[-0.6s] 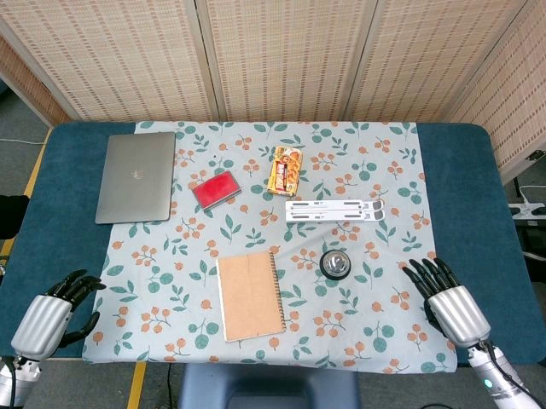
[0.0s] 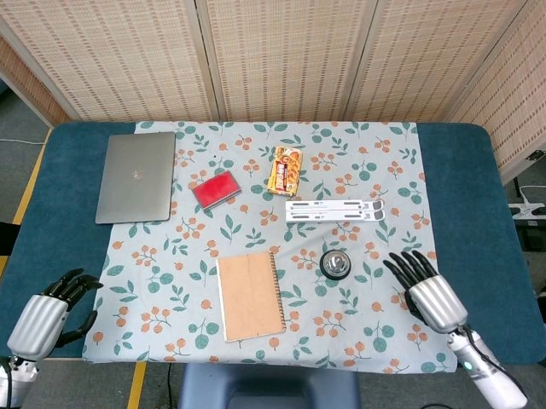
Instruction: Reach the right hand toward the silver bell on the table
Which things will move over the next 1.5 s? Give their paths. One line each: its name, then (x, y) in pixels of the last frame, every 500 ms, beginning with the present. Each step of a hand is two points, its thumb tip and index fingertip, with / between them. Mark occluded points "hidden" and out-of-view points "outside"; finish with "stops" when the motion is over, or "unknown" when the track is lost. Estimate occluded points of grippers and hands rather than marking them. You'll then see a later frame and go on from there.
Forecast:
right robot hand: (407, 292)/(384, 261) (354, 275)/(331, 249) (340, 266)/(318, 243) (344, 263)/(322, 240)

